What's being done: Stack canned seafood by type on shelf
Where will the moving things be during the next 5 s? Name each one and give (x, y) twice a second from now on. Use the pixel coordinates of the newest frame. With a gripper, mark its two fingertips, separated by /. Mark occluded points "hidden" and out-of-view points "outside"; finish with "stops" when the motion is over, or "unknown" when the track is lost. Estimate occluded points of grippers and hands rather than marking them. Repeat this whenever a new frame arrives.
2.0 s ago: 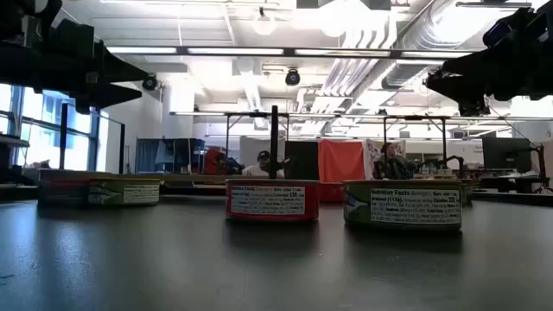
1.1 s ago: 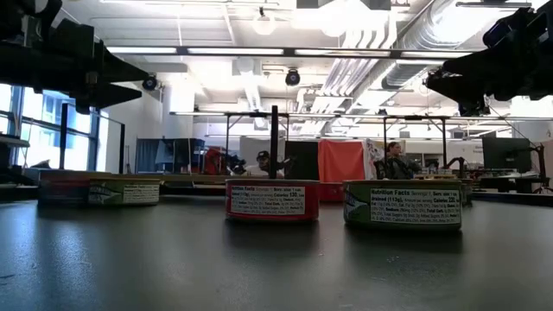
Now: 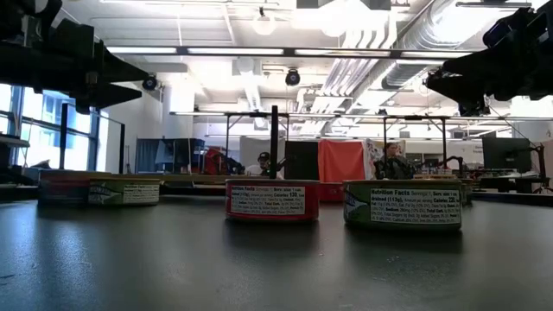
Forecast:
green tuna can: (124, 190) (124, 190) (124, 190) (124, 190) (124, 190) (124, 190) (124, 190) (126, 190) (146, 190) (169, 186) (178, 183)
left gripper: (142, 93)/(149, 75) (142, 93)/(149, 75) (142, 93)/(149, 75) (165, 16)/(172, 38) (204, 35)/(214, 68) (240, 66)/(237, 73) (175, 128)/(180, 116) (121, 191)/(132, 174) (152, 191)/(156, 179) (172, 174)/(173, 165) (179, 164)/(181, 158)

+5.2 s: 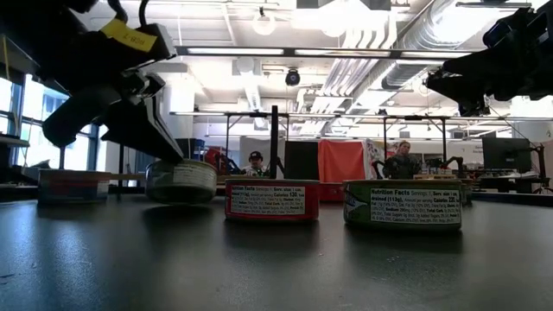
green tuna can: (181, 182) (176, 192) (178, 193) (185, 193) (184, 188) (194, 163) (222, 159) (240, 167) (247, 170) stops
left gripper: (181, 162)/(183, 155) (179, 183)/(183, 176) (197, 188)/(200, 175) (201, 191)/(204, 179) (185, 182)/(189, 172) (197, 155)/(200, 149) (229, 150)/(231, 146) (248, 159)/(250, 155) (255, 163)/(258, 159) (252, 151)/(256, 147) (214, 109)/(217, 105)

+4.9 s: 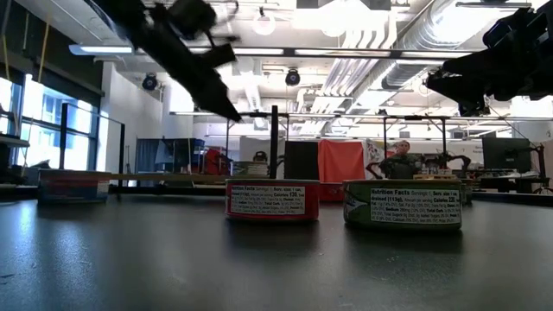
blue and pink seafood can: (73, 187) (73, 187) (87, 187) (102, 187) (114, 187) (124, 187) (138, 188) (140, 188) (142, 188) (144, 188) (148, 188)
left gripper: (239, 121)/(242, 117) (143, 76)/(147, 71) (128, 108)/(131, 103) (118, 144)/(120, 141) (112, 170)/(118, 163) (117, 175)/(131, 159) (131, 184)/(134, 168) (131, 175)/(136, 169) (133, 182)/(136, 170) (135, 188)/(137, 170) (140, 187)/(142, 171)

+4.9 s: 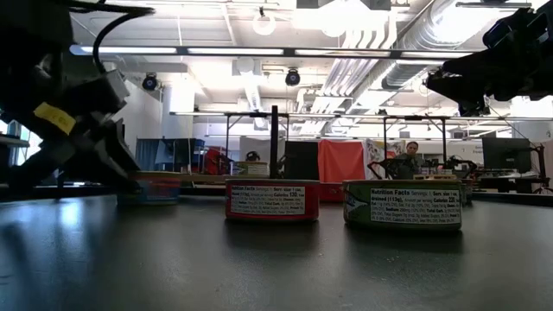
blue and pink seafood can: (149, 188) (149, 187) (161, 180) (172, 162) (190, 130) (190, 142) (189, 155) (189, 165) stops
left gripper: (139, 189)/(141, 171) (149, 177)/(152, 169) (157, 167)/(161, 161) (167, 150)/(171, 143) (186, 118)/(190, 111) (186, 133)/(191, 127) (187, 147)/(193, 143) (188, 154)/(194, 151) (190, 131)/(194, 128) (192, 108)/(195, 104) (193, 89)/(195, 85)

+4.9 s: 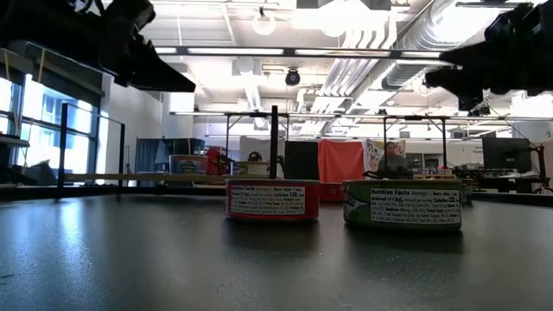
red tuna can: (272, 200) (272, 200) (272, 200) (272, 200) (221, 199) (170, 198) (170, 198) (153, 194) (146, 193) (142, 185) (138, 165)
left gripper: (194, 90)/(195, 86) (192, 85)/(194, 81) (191, 81)/(193, 76) (189, 76)/(192, 71) (181, 44)/(184, 39) (174, 11)/(175, 7) (190, 147)/(195, 144) (175, 149)/(180, 145) (155, 168)/(164, 162) (139, 181)/(154, 174) (132, 166)/(149, 158)
right gripper: (424, 79)/(439, 57) (386, 111)/(397, 98) (347, 143)/(354, 139) (308, 175)/(312, 180) (285, 152)/(288, 156) (261, 129)/(264, 132) (270, 162)/(273, 166) (284, 175)/(288, 179) stops

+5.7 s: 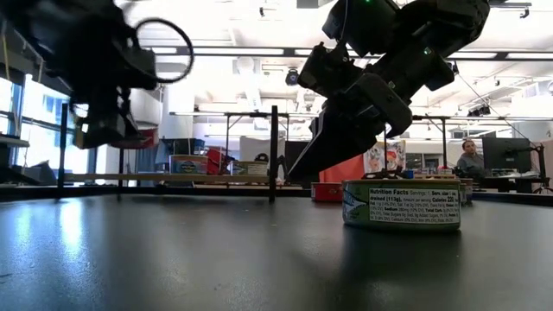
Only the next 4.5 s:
red tuna can: (133, 137) (136, 160) (132, 165) stops
left gripper: (121, 145)/(143, 136) (130, 161)/(146, 155) (129, 160)/(142, 157) (140, 152)/(148, 149) (183, 123)/(186, 120) (188, 107)/(191, 104) (142, 96)/(145, 92) (137, 113)/(140, 108) (134, 120)/(138, 115) (134, 117)/(139, 111)
right gripper: (285, 175)/(289, 180) (287, 177)/(290, 181) (287, 177)/(290, 181) (283, 174)/(287, 178) (264, 113)/(267, 119) (241, 61)/(245, 70) (263, 86)/(274, 100) (269, 123)/(276, 132) (317, 151)/(322, 156) (384, 160)/(388, 162)

